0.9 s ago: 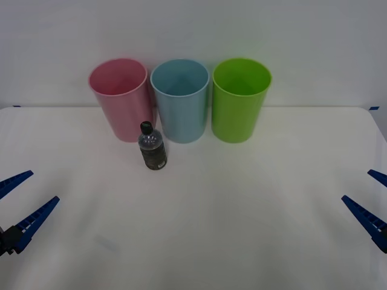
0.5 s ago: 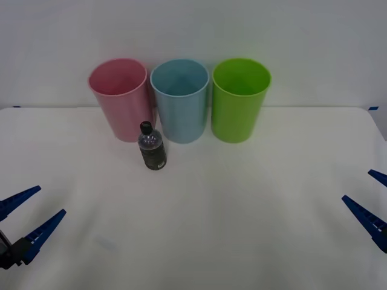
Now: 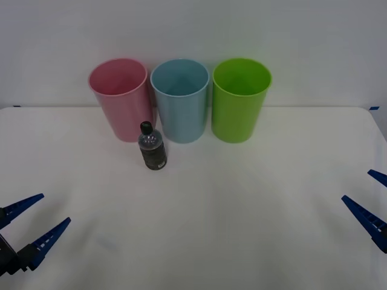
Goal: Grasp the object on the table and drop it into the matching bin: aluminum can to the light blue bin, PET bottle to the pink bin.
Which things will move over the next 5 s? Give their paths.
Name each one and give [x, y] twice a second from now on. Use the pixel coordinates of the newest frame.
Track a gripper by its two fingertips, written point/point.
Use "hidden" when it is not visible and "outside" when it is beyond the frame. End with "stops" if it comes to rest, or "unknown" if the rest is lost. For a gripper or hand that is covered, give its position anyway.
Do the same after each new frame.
PET bottle with black label: [152, 147] [152, 147] [152, 147] [152, 147] [152, 147] [152, 147] [152, 147] [152, 147] [152, 147] [131, 149] [104, 145]
robot's left gripper: [65, 217]/[40, 195] [89, 211]/[60, 194] [113, 197]/[83, 182] [137, 178]/[109, 165] [150, 162]/[121, 152] [165, 155]/[136, 146] [172, 149]/[143, 140] [173, 146]/[144, 137] [162, 143]/[153, 140] [152, 143]/[144, 141] [111, 146]/[104, 144]

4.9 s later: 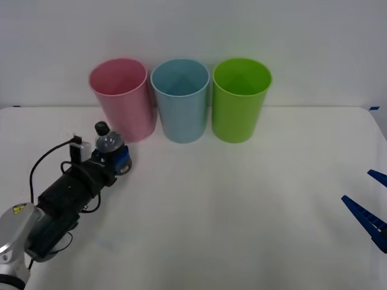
PET bottle with black label: [114, 150] [79, 131] [44, 112] [37, 78] [51, 44] [75, 33] [93, 30] [106, 53] [117, 87] [124, 109] hidden
robot's left gripper: [123, 144]/[116, 142] [73, 144]/[65, 142] [43, 112]/[33, 112] [45, 64]/[35, 64] [66, 32]/[56, 33] [88, 21]/[78, 21] [103, 22]/[93, 21] [115, 25]/[95, 23] [124, 28]/[87, 24] [99, 44]/[62, 40] [62, 84]/[26, 77]

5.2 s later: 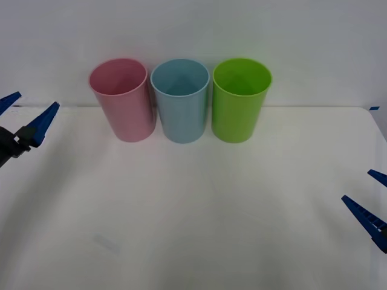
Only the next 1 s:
robot's left gripper: [53, 104]/[18, 95] [44, 158]/[15, 140] [38, 196]/[15, 170]

